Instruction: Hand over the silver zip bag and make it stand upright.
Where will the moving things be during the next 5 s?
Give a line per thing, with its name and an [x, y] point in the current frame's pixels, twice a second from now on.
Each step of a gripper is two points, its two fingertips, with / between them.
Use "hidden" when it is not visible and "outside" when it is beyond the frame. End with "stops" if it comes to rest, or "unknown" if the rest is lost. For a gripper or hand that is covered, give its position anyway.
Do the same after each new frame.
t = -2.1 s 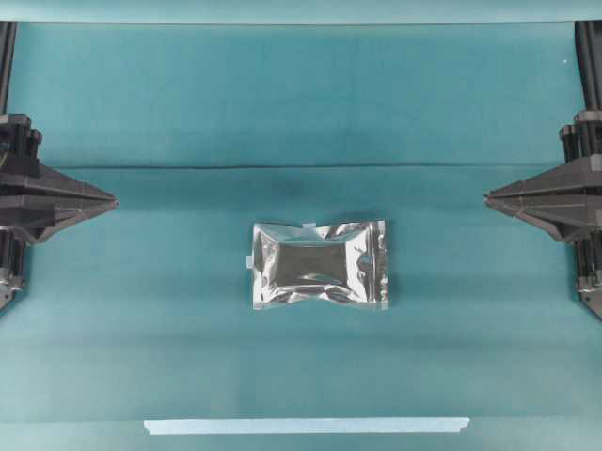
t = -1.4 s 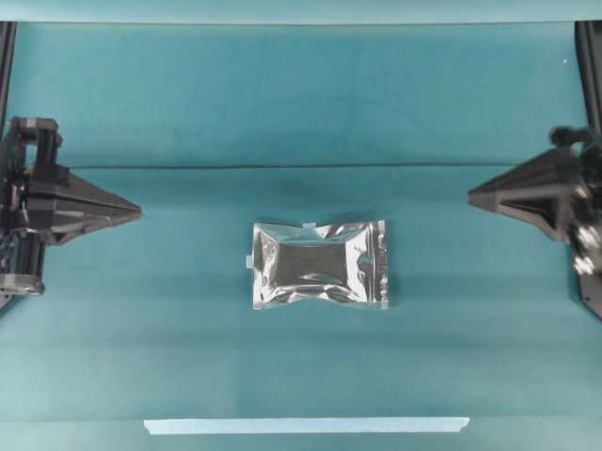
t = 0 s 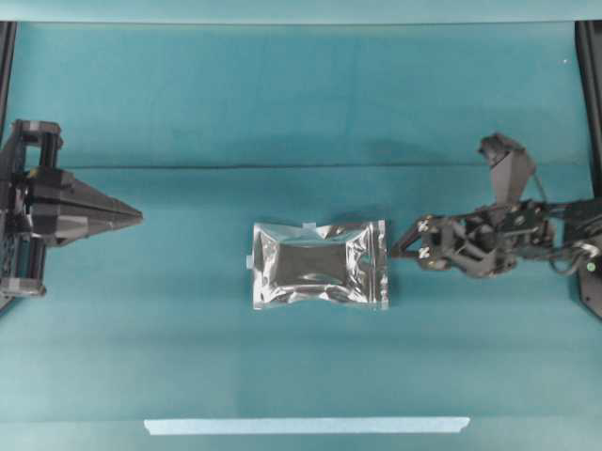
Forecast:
silver zip bag: [320, 265] [320, 265] [320, 265] [320, 265] [319, 265] [317, 266] [327, 263] [344, 255] [336, 251] [316, 248] [314, 249]
robot's right gripper: [387, 250]/[424, 257] [366, 256]/[403, 264] [345, 256]/[383, 265] [343, 256]/[379, 264] [364, 261]/[367, 262] [360, 261]/[363, 261] [352, 239]/[356, 237] [364, 236]/[366, 232] [328, 227]/[327, 221] [317, 222]/[315, 216] [313, 225]/[312, 219]

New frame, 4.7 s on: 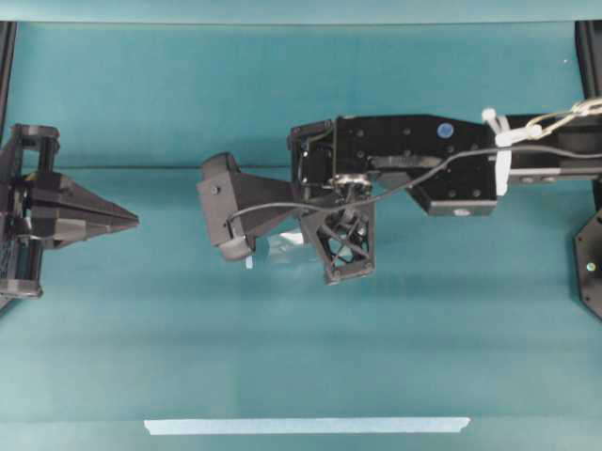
robot's left gripper: [139, 219]/[139, 219] [142, 205]/[142, 205] [151, 200]/[149, 224] [161, 190]/[157, 254] [214, 204]/[213, 264] [270, 227]/[273, 281] [305, 231]/[312, 281] [312, 227]/[319, 275] [313, 239]/[315, 255] stops
robot's right gripper: [316, 223]/[315, 217] [313, 226]/[312, 220] [307, 226]/[306, 220] [307, 225]/[305, 219] [308, 225]/[306, 219] [308, 225]/[307, 219] [309, 225]/[307, 219] [309, 225]/[308, 219] [309, 225]/[308, 219] [311, 228]/[309, 222] [316, 246]/[313, 226]

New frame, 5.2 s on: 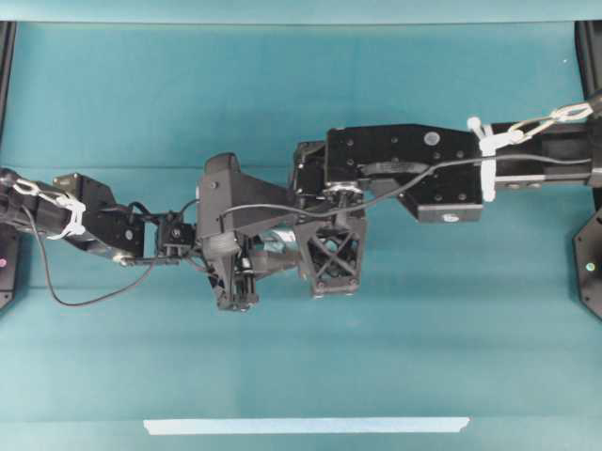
robot's right gripper: [319, 268]/[312, 214] [315, 260]/[313, 194] [334, 240]/[338, 168] [388, 239]/[391, 167] [399, 239]/[403, 167] stops

